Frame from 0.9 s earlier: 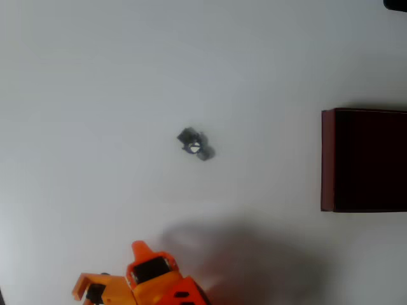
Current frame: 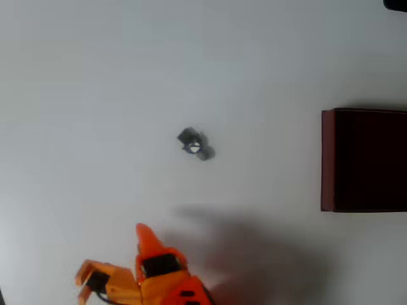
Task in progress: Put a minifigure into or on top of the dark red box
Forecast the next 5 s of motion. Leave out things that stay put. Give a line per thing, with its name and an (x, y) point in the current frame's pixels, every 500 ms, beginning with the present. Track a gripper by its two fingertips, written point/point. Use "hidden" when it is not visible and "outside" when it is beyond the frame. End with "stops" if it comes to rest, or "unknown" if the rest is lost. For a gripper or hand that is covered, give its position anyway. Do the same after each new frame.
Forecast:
dark minifigure: (191, 141) (191, 141) (191, 141) (191, 141) hidden hidden hidden hidden hidden hidden (373, 165)
orange gripper: (141, 224)/(144, 231) (186, 190)/(188, 199) (193, 148)/(192, 170) (194, 141)/(191, 161) (194, 142)/(192, 157) (195, 142)/(192, 153) (211, 139)/(208, 151) (364, 197)/(359, 207) (376, 183)/(366, 194) (387, 168)/(373, 181) (243, 205)/(242, 212)

